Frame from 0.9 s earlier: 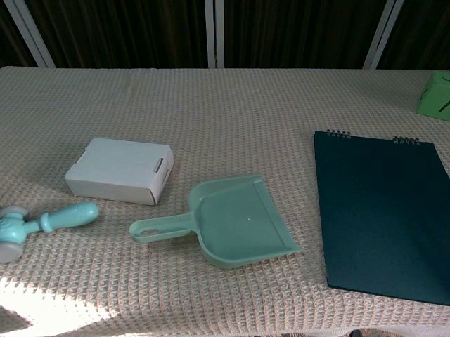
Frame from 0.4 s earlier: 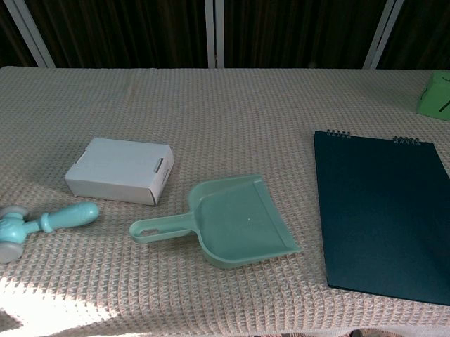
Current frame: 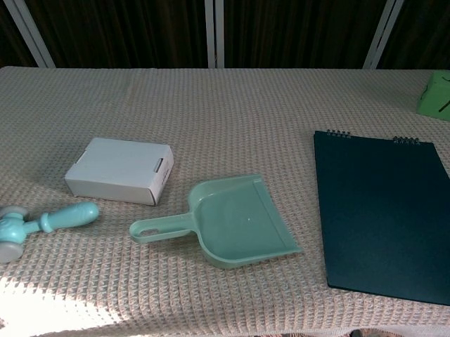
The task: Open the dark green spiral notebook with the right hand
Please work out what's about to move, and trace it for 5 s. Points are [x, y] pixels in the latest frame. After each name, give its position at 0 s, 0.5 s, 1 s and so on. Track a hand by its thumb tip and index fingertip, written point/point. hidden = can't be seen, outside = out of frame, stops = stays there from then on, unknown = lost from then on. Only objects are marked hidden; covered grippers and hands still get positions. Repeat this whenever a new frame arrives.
dark green spiral notebook: [392, 214] [392, 214] [390, 212] [385, 207] [380, 202] [380, 201] [379, 201] [377, 201] [378, 200] [380, 180] [381, 155]
mint green dustpan: [228, 222] [228, 222] [228, 222] [228, 222] [228, 222] [228, 222] [225, 220] [217, 215] stops
right black robot hand: outside outside outside outside [446, 244]/[433, 217] [442, 237]/[425, 203] [438, 237]/[422, 208] [435, 243]/[430, 229] [446, 201]/[439, 190] [421, 103]/[437, 104] [430, 39]/[443, 42]

